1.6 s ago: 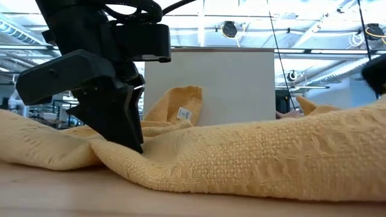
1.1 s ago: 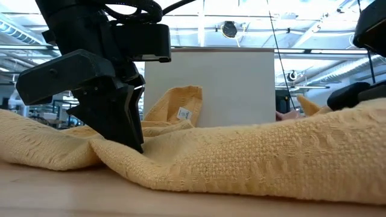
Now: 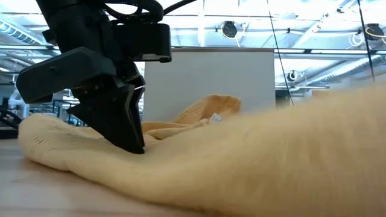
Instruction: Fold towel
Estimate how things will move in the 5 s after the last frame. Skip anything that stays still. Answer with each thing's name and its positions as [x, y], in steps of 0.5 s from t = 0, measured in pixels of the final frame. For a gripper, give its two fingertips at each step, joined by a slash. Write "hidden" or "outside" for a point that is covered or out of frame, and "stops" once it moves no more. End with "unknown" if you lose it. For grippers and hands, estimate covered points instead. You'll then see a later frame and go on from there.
yellow woven towel: [247, 154] [247, 156] [247, 156] [247, 156] [247, 156] [247, 157] [247, 157] [247, 156] [247, 157] [248, 151] [251, 137]

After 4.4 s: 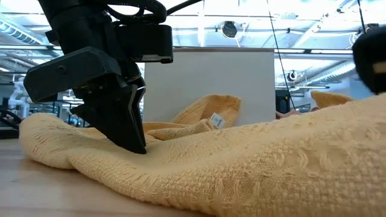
yellow woven towel: [247, 156] [253, 133] [244, 154] [244, 154] [244, 154] [244, 154] [244, 154] [244, 154] [243, 152] [242, 150] [242, 155]

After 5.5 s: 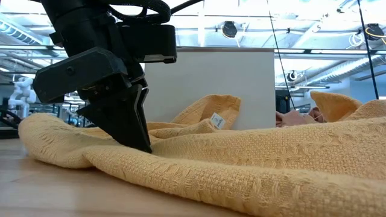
yellow woven towel: [242, 155] [242, 155] [244, 154] [240, 149] [232, 148] [232, 148] [230, 149] [232, 149] [232, 151] [256, 97] [255, 68]
left gripper: [150, 154]/[151, 147] [153, 154]/[154, 147] [155, 154]/[157, 147] [158, 153]/[162, 145] [147, 114]/[155, 102] [69, 90]/[98, 79] [0, 142]/[42, 139] [29, 162]/[58, 148] [42, 153]/[48, 148] outside outside

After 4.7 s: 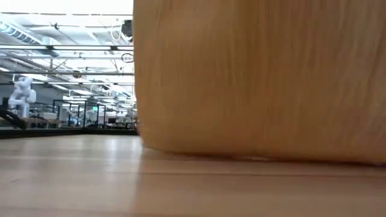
yellow woven towel: [265, 75] [247, 63] [263, 59] [244, 63] [206, 85] [194, 98] [193, 104] [193, 107] stops

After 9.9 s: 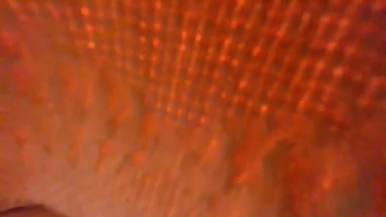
yellow woven towel: [193, 108] [192, 120] [192, 134] [191, 139] stops
left gripper: outside [45, 102]/[51, 100] [50, 122]/[56, 120] [52, 139]/[59, 136] [51, 144]/[58, 141] [49, 149]/[57, 146] [41, 151]/[61, 147] [29, 152]/[68, 146] [49, 129]/[81, 123] [79, 127]/[103, 121] [111, 142]/[129, 136]
right gripper: outside [335, 77]/[331, 75] [322, 100]/[317, 98] [309, 115]/[305, 112] [303, 113]/[299, 110] [297, 112]/[293, 108] outside outside outside outside outside

